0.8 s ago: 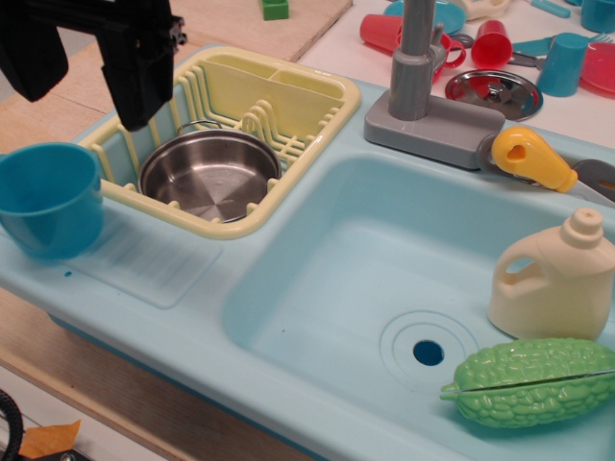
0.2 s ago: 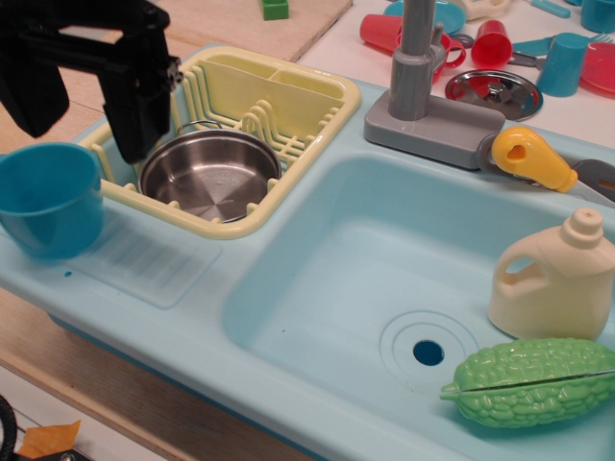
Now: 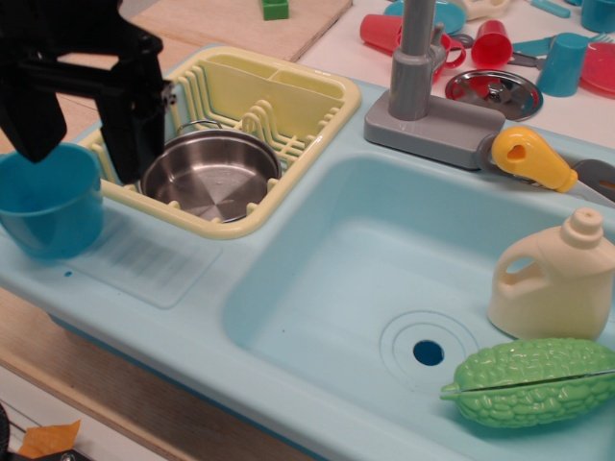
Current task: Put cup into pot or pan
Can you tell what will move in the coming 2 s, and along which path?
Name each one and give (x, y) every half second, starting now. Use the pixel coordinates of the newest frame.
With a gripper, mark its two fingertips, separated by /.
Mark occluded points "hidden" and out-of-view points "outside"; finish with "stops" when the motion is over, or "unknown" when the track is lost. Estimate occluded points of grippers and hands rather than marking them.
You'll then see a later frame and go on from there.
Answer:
blue plastic cup: (48, 200) (48, 200) (35, 192) (105, 154) (175, 115)
black robot gripper: (37, 159)/(132, 182) (30, 209)/(104, 226) (63, 223)/(79, 227) (130, 181)/(144, 186) (196, 140)/(209, 145)

